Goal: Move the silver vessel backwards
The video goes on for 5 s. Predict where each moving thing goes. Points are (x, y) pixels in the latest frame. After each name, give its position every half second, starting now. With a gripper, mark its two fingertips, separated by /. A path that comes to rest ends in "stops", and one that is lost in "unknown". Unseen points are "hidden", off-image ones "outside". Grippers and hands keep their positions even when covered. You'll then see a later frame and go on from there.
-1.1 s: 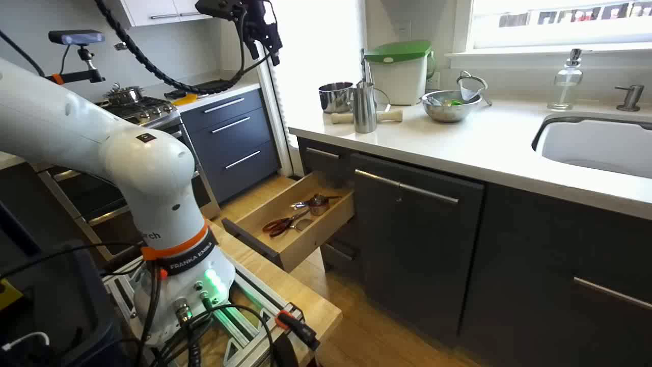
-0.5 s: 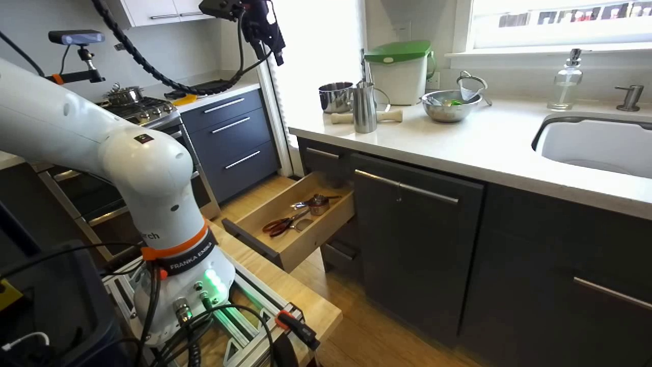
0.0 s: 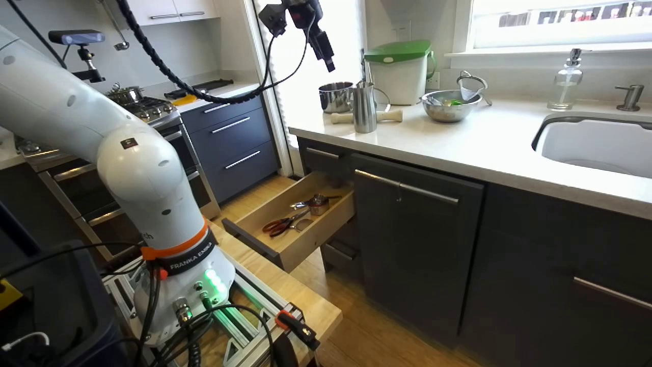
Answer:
tall silver vessel: (365, 107) (365, 107) (365, 107) (365, 107) (365, 107) (365, 107) (365, 105) (376, 96) (389, 85) (402, 74) (412, 65)
gripper: (333, 71)/(322, 61) (349, 72)/(344, 58) (350, 80)/(351, 65) (358, 88)/(364, 74) (358, 92)/(363, 80) (360, 98)/(362, 93) (361, 97)/(361, 96) (373, 85)/(373, 84) (382, 73)/(382, 72) (406, 63)/(406, 63) (408, 58)/(408, 58)

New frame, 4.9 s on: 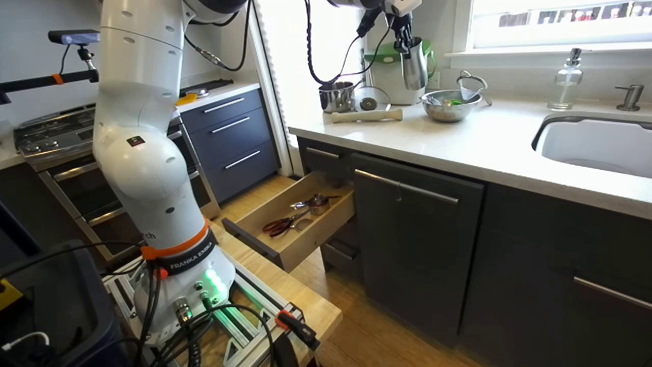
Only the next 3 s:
tall silver vessel: (414, 64) (405, 71) (404, 83) (405, 92) stops
gripper: (409, 58)/(409, 58) (402, 64)/(402, 64) (400, 74)/(401, 74) (402, 83)/(402, 82) (404, 85)/(405, 82) (406, 79)/(410, 69) (401, 54)/(403, 42)

